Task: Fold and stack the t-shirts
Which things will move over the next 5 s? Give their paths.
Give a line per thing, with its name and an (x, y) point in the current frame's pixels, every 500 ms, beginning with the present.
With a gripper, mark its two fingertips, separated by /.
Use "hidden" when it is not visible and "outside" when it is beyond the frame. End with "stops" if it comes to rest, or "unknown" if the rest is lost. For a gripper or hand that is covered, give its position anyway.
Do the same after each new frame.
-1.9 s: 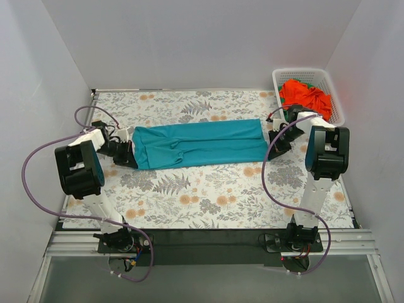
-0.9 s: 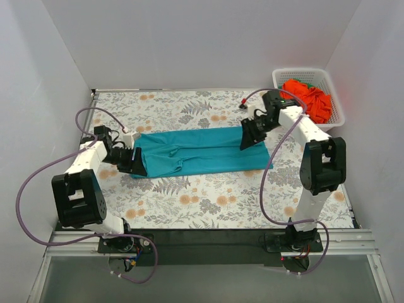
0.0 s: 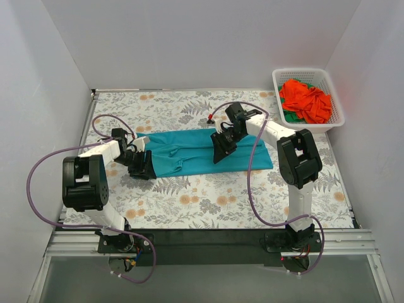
teal t-shirt: (201, 151) (201, 151) (201, 151) (201, 151) (201, 151) (201, 151) (201, 152) (200, 154) (203, 153) (203, 152) (195, 165)
robot's left gripper: (149, 179)/(156, 178) (147, 179)/(156, 177) (146, 178)/(153, 178) (150, 174)/(151, 174) (152, 164)/(153, 164) (155, 144)/(156, 143) (148, 148)/(153, 147) (151, 167)/(152, 167) (152, 125)/(155, 125) (158, 131)/(161, 131) (162, 132)/(165, 131)
robot's right gripper: (214, 162)/(217, 161) (215, 164)/(218, 162) (215, 164)/(218, 162) (216, 165)/(218, 163) (218, 165)/(220, 164) (222, 167)/(224, 166) (233, 159)/(235, 158) (243, 163)/(243, 162) (219, 183)/(219, 182) (225, 163)/(225, 163) (212, 197)/(212, 197)

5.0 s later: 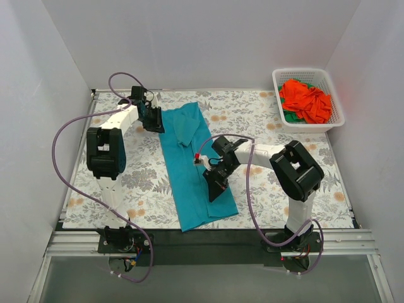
teal t-shirt: (194, 166) (194, 166) (194, 161) (195, 156) (195, 156) (195, 149) (196, 142) stops
robot's left gripper: (162, 132)/(165, 132) (167, 131)/(170, 131) (177, 120)/(181, 121) (174, 115)/(182, 116) (178, 140)/(182, 140) (180, 139)/(184, 139) (179, 130)/(188, 129) (155, 116)/(171, 124) (168, 178)/(173, 196) (174, 183)/(176, 197) (176, 186)/(176, 194)
robot's right gripper: (210, 199)/(210, 199) (206, 131)/(206, 131) (210, 134)/(211, 134) (216, 131)/(217, 131) (213, 133)/(214, 133) (212, 127)/(212, 127) (212, 121)/(218, 118) (216, 130)/(221, 121) (221, 191)/(221, 183) (221, 193)/(221, 186) (218, 187)/(218, 187)

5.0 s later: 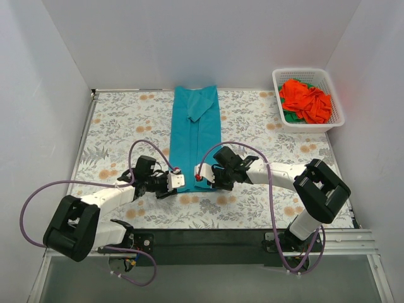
teal t-shirt: (196, 141) (198, 145) (198, 140) (199, 131) (199, 127) (199, 124) (199, 124) (199, 124) (198, 124) (197, 137) (196, 163)
robot's left gripper: (176, 186)/(177, 193) (178, 192)/(178, 194) (179, 175)/(179, 177) (180, 144)/(181, 145) (182, 128)/(183, 129) (174, 118)/(179, 127) (177, 148)/(180, 156) (179, 153)/(181, 161) (181, 151)/(181, 152) (181, 162)/(181, 164) (180, 184)/(180, 185)
robot's right gripper: (218, 187)/(218, 187) (221, 195)/(221, 195) (222, 177)/(222, 177) (220, 144)/(220, 144) (219, 127)/(219, 127) (221, 125)/(225, 113) (223, 149)/(224, 142) (222, 159)/(223, 153) (223, 152)/(223, 152) (227, 160)/(227, 160) (227, 183)/(227, 183)

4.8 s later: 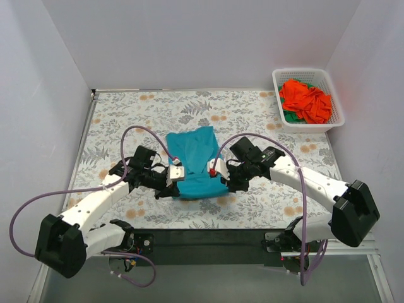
teal t-shirt: (196, 164) (195, 160) (197, 161) (198, 180) (199, 186) (199, 186) (199, 183) (200, 184) (205, 199) (204, 204) (204, 204)
robot's left gripper: (180, 194)/(180, 195) (173, 159)/(173, 160) (176, 157)/(176, 159) (174, 173)/(177, 185) (190, 171)/(191, 183) (197, 180)/(198, 187) (201, 174)/(201, 175) (199, 168)/(199, 170) (202, 185)/(202, 186) (203, 196)/(203, 197) (204, 193)/(204, 195)
robot's right gripper: (230, 190)/(230, 190) (215, 153)/(215, 153) (216, 154)/(216, 154) (221, 192)/(222, 182) (204, 158)/(204, 157) (199, 173)/(199, 172) (199, 174)/(200, 174) (200, 174)/(201, 173) (205, 159)/(207, 156) (205, 175)/(205, 175) (206, 186)/(206, 186)

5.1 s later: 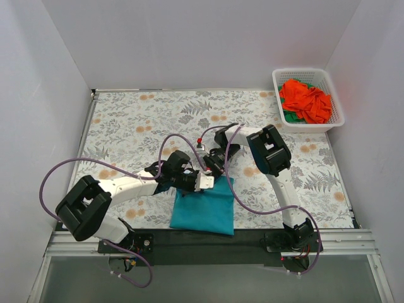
teal t-shirt: (204, 204) (204, 197) (204, 193) (204, 195) (208, 188) stops
robot's left gripper: (204, 191)/(204, 193) (206, 172)/(206, 173) (207, 163)/(207, 165) (204, 170)/(204, 172) (204, 172)/(204, 174) (206, 162)/(206, 167) (188, 142)/(192, 151) (183, 164)/(189, 169) (182, 163)/(188, 168) (182, 161)/(187, 167) (183, 164)/(183, 164)
robot's right gripper: (206, 187)/(206, 187) (207, 187)/(207, 187) (206, 187)/(207, 187) (208, 185)/(208, 185) (208, 170)/(210, 165) (216, 155)/(220, 150) (228, 149)/(233, 145) (226, 165)/(230, 161) (228, 166)/(230, 163) stops

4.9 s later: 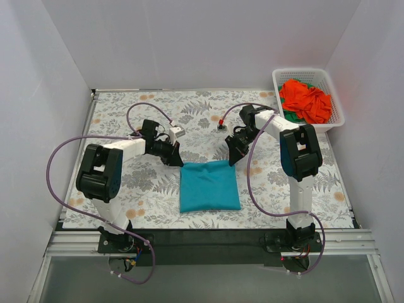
teal t-shirt: (209, 186) (208, 181) (207, 179) (206, 179) (201, 167) (201, 166) (202, 165) stops
robot's left gripper: (183, 164)/(184, 165) (179, 160)/(179, 161) (172, 148)/(178, 151) (196, 166)/(199, 165) (191, 155)/(194, 154) (199, 171)/(201, 171) (199, 181)/(200, 180) (193, 184)/(196, 181) (193, 181)/(195, 179) (181, 181)/(183, 178) (194, 158)/(196, 157)
robot's right gripper: (230, 164)/(230, 164) (233, 160)/(233, 160) (229, 145)/(235, 140) (209, 155)/(211, 155) (215, 147)/(217, 147) (212, 158)/(213, 159) (207, 187)/(207, 187) (218, 185)/(218, 185) (207, 177)/(207, 177) (215, 187)/(215, 187) (208, 157)/(208, 157)

